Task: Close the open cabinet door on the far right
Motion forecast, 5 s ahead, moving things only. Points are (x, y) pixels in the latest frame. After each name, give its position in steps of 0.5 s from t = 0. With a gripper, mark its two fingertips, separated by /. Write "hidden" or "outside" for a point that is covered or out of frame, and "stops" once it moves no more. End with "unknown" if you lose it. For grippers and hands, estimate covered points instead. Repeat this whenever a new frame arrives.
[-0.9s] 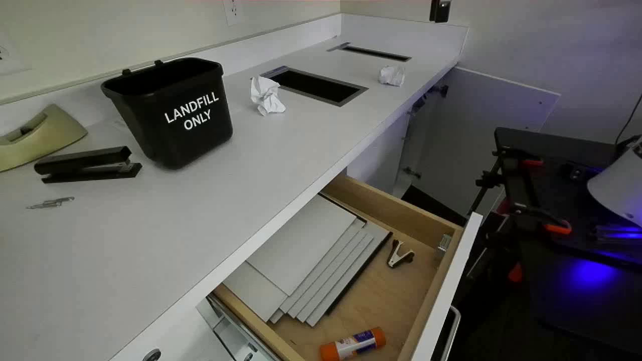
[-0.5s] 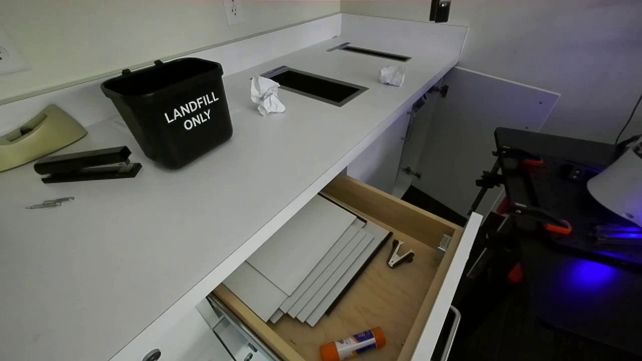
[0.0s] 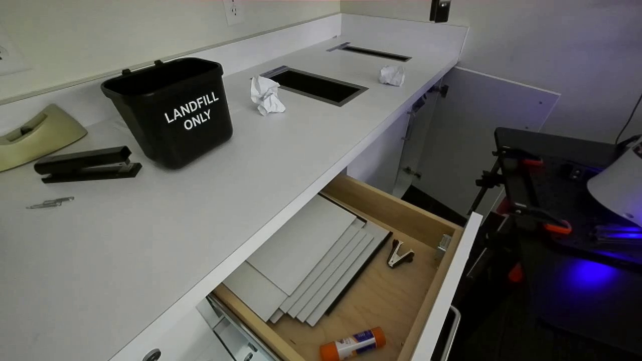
gripper: (434, 17)/(441, 18) (459, 11)/(451, 10) (498, 17)/(480, 17) (503, 18)/(483, 17) (527, 36)/(500, 31) (547, 45)/(519, 34) (545, 42)/(516, 32) (543, 41)/(516, 32) (554, 57)/(538, 51) (573, 68)/(571, 67) (551, 86)/(550, 86)

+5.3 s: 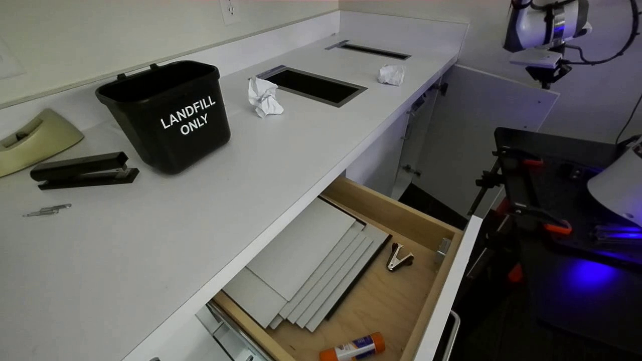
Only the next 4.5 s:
white cabinet door: (478, 141) (476, 142) (465, 145) (441, 146) (430, 145) (427, 144) (422, 143) (419, 142) stops
gripper: (545, 89)/(544, 89) (531, 95)/(531, 95) (503, 96)/(502, 96) (465, 96)/(465, 96) (455, 85)/(455, 85) (453, 80)/(453, 80) (471, 71)/(471, 71) (490, 60)/(490, 60) stops

